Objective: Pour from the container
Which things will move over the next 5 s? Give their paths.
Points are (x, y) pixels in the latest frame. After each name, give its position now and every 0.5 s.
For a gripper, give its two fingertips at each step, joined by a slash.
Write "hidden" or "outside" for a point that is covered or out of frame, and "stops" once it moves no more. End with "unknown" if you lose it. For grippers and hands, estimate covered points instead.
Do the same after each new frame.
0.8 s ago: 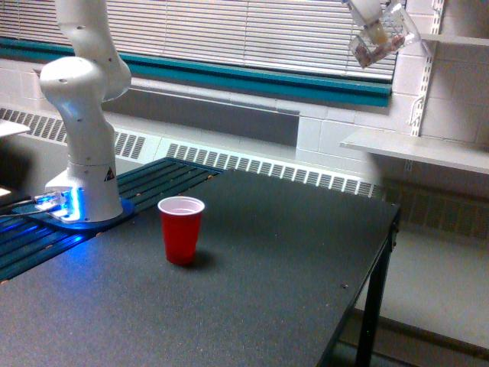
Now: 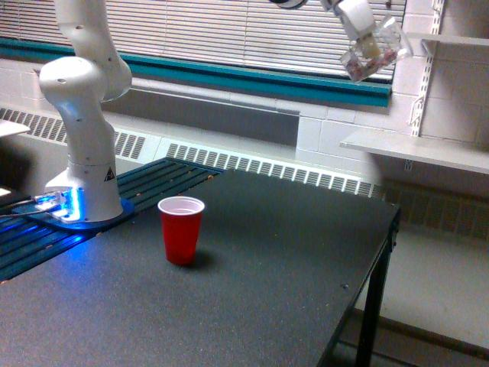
clear plastic container: (377, 50) (342, 63) (304, 85) (268, 105) (238, 119) (209, 129) (194, 128) (182, 126) (173, 125) (166, 128) (161, 136)
small red and white pieces: (370, 65) (335, 80) (296, 100) (261, 119) (230, 133) (201, 141) (186, 140) (177, 137) (168, 136) (162, 138) (158, 146)
gripper: (374, 60)/(373, 60) (338, 75)/(338, 75) (295, 98)/(296, 98) (266, 116)/(267, 116) (234, 131)/(235, 131) (206, 138)/(208, 138) (191, 136)/(193, 136) (180, 130)/(182, 130) (170, 131)/(172, 131) (164, 131)/(166, 131) (159, 142)/(161, 142)

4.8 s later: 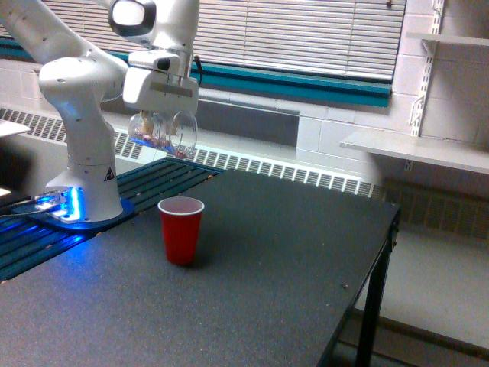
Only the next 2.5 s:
clear plastic container: (163, 133) (159, 141) (156, 148) (154, 151) stops
small red and white pieces: (159, 143) (156, 151) (154, 159) (155, 161) (160, 164) hidden
gripper: (161, 136)/(164, 136) (157, 147)/(159, 147) (154, 151)/(157, 151) (152, 153)/(154, 153) stops

